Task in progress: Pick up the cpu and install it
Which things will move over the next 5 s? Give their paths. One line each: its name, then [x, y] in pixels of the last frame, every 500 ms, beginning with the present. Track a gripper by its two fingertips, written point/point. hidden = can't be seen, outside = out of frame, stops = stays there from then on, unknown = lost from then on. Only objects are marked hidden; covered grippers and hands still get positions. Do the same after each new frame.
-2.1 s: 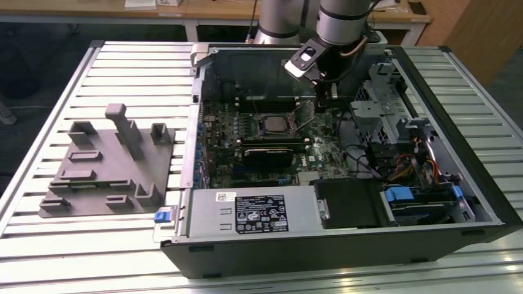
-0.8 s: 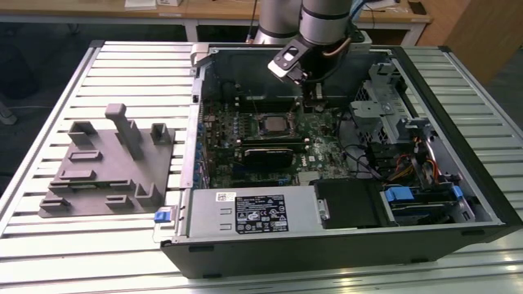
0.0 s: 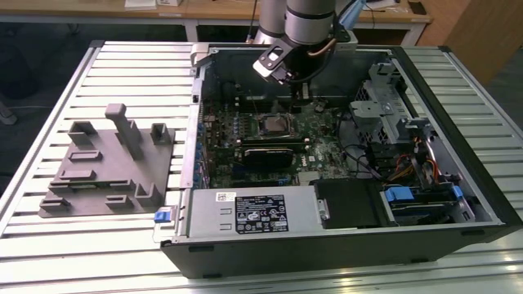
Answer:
gripper: [295, 116]/[295, 116] [290, 116]/[290, 116] [288, 117]/[288, 116] [286, 118]/[286, 118] [284, 119]/[284, 119] [282, 121]/[282, 120] stops

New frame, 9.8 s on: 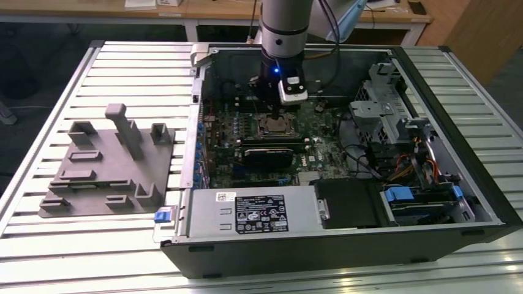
gripper: [277, 121]/[277, 121] [277, 121]/[276, 121] [276, 121]/[276, 121] [276, 122]/[276, 122] [276, 124]/[276, 124] [276, 126]/[276, 126] [273, 127]/[273, 127] [270, 127]/[270, 127] stops

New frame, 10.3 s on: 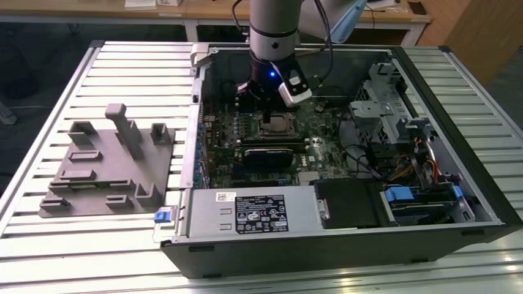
gripper: [268, 124]/[268, 124] [268, 121]/[268, 121] [268, 121]/[268, 121] [272, 121]/[272, 121] [277, 120]/[277, 120] [280, 120]/[280, 120] [281, 118]/[280, 118] stops

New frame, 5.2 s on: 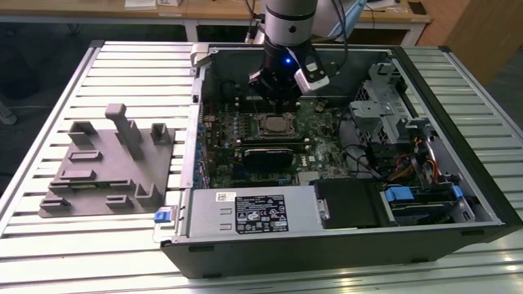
gripper: [279, 116]/[278, 116] [276, 116]/[276, 116] [274, 116]/[273, 116] [271, 116]/[270, 116] [267, 116]/[266, 116] [261, 117]/[261, 117] [256, 117]/[255, 117] [251, 116]/[251, 116] [248, 113]/[248, 113] [247, 107]/[247, 107] [246, 101]/[246, 101]

